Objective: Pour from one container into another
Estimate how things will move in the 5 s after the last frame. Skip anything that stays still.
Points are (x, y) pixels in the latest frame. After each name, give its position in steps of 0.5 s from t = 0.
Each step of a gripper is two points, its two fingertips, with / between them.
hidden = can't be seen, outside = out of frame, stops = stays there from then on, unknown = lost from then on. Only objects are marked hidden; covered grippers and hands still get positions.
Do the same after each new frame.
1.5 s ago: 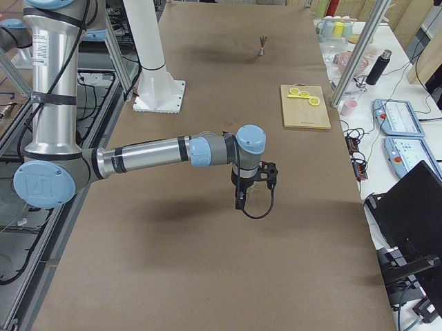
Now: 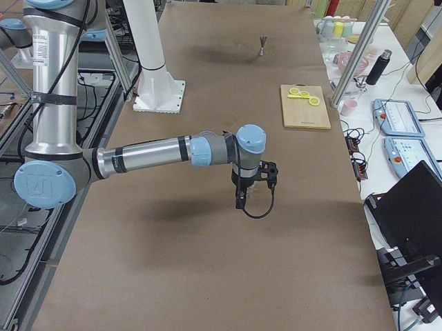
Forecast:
robot's left gripper: outside outside outside outside outside outside outside/(268, 5) (268, 5)/(271, 12) (267, 8)/(270, 15) (266, 14)/(270, 20) (264, 19)/(268, 26)

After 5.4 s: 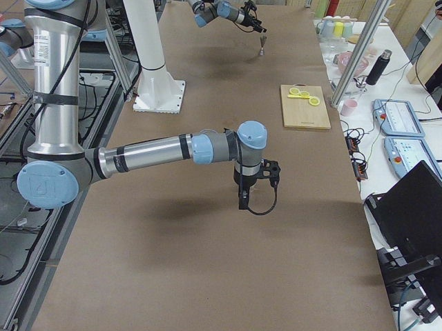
robot's left gripper: (261, 25)/(266, 32) (260, 32)/(264, 40) (262, 37)/(267, 45) (261, 40)/(266, 47) (261, 42)/(266, 48) (261, 43)/(265, 49) stops
robot's right gripper: (242, 188)/(242, 208) (243, 186)/(243, 206) (243, 185)/(244, 206) (244, 184)/(247, 204) (237, 178)/(244, 196) (228, 174)/(239, 190) (230, 184)/(244, 197) (232, 187)/(246, 200) (234, 181)/(250, 193) (236, 182)/(251, 194) (244, 184)/(259, 196)

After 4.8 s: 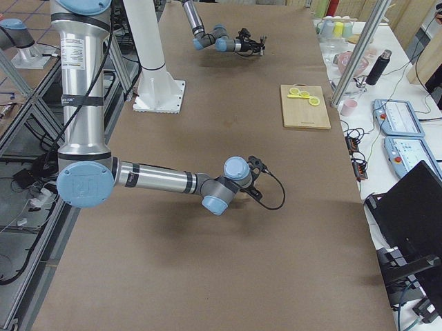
metal jigger: (262, 46) (262, 46) (262, 46) (262, 46) (262, 45) (262, 45) (262, 44) (260, 40) (258, 36) (256, 38) (253, 40)
robot's left gripper: (262, 46)/(265, 49) (262, 46)/(265, 49) (263, 46)/(265, 49) (263, 46)/(265, 49) (263, 46)/(265, 48) (264, 46)/(265, 47) (264, 45)/(265, 47) (264, 39)/(265, 41) (260, 38)/(261, 39) (259, 37)/(260, 39) (257, 42)/(256, 45)
robot's right gripper: (241, 184)/(256, 196) (247, 182)/(261, 194) (249, 179)/(263, 192) (252, 178)/(265, 192) (256, 177)/(267, 192) (255, 174)/(265, 190) (254, 177)/(262, 193) (251, 177)/(259, 193) (250, 178)/(257, 193) (250, 181)/(255, 192) (249, 182)/(254, 191)

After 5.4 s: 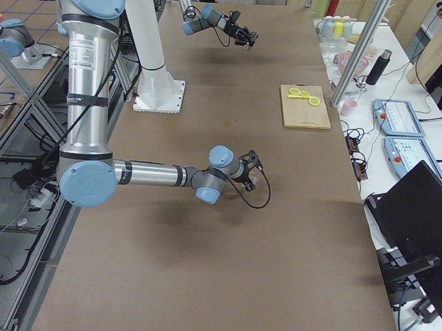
metal jigger: (251, 41) (253, 48) (254, 55) hidden hidden hidden hidden (248, 91) stops
small clear glass cup: (253, 179) hidden hidden hidden hidden hidden hidden (239, 92) (239, 92) (241, 91) (243, 89)
robot's left gripper: (254, 45)/(252, 48) (250, 51)/(247, 53) (254, 60)/(251, 62) (262, 73)/(259, 74) (263, 84)/(259, 84) (256, 93)/(253, 93) (253, 96)/(249, 96) stops
robot's right gripper: (249, 179)/(254, 187) (247, 168)/(254, 175) (247, 145)/(255, 150) (260, 107)/(269, 111) (252, 90)/(260, 94) (246, 93)/(254, 97) (239, 93)/(247, 97) (235, 94)/(244, 98) (235, 95)/(244, 99) (238, 94)/(247, 97) (241, 93)/(249, 96)

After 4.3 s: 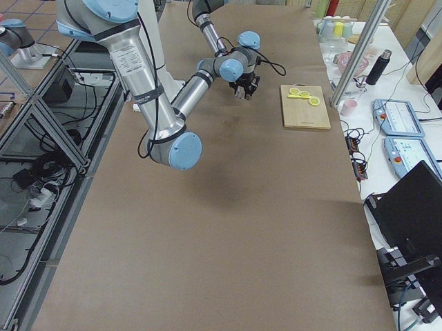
small clear glass cup: (240, 92) (242, 90) (244, 88) (246, 86) (246, 86) (246, 86) (247, 86) (248, 87) (251, 96) (254, 105) (254, 119)
robot's left gripper: (250, 97)/(247, 98) (250, 97)/(246, 98) (250, 97)/(246, 98) (250, 97)/(246, 97) (250, 97)/(246, 97) (249, 97)/(246, 97) (249, 96)/(246, 97) (249, 96)/(246, 97) (249, 96)/(245, 96) (249, 93)/(246, 93) (253, 87)/(249, 87)
robot's right gripper: (236, 95)/(245, 98) (239, 93)/(248, 97) (241, 93)/(250, 96) (241, 91)/(249, 95) (240, 91)/(249, 94) (240, 91)/(248, 94) (240, 90)/(249, 93) (242, 91)/(251, 94) (246, 92)/(255, 95) (251, 104)/(260, 107) (249, 121)/(258, 125)

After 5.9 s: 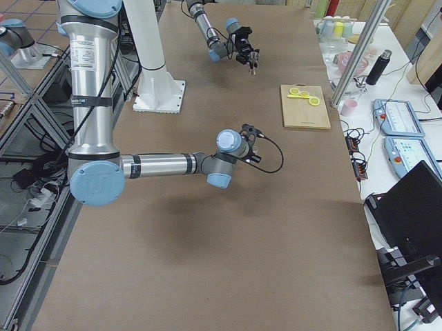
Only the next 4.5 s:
metal jigger: (253, 64) (256, 60) (259, 57) (261, 50) (262, 43) (263, 35) (264, 35) (264, 37) (265, 38) (268, 37)
small clear glass cup: (252, 150) (249, 159) (245, 168) (244, 172) (244, 175) (244, 177) (244, 179) (243, 180) stops
robot's left gripper: (256, 68)/(253, 69) (261, 62)/(257, 63) (262, 60)/(259, 62) (267, 54)/(265, 56) (264, 44)/(263, 46) (266, 37)/(265, 40) (268, 38)/(267, 40) (267, 39)/(267, 41) (268, 40)/(269, 42) (270, 38)/(271, 40)
robot's right gripper: (248, 155)/(256, 160) (243, 164)/(252, 169) (241, 173)/(249, 178) (240, 175)/(249, 180) (241, 176)/(249, 181) (241, 178)/(249, 183) (239, 181)/(248, 186) (239, 181)/(247, 186) (238, 182)/(246, 188) (233, 181)/(248, 191)

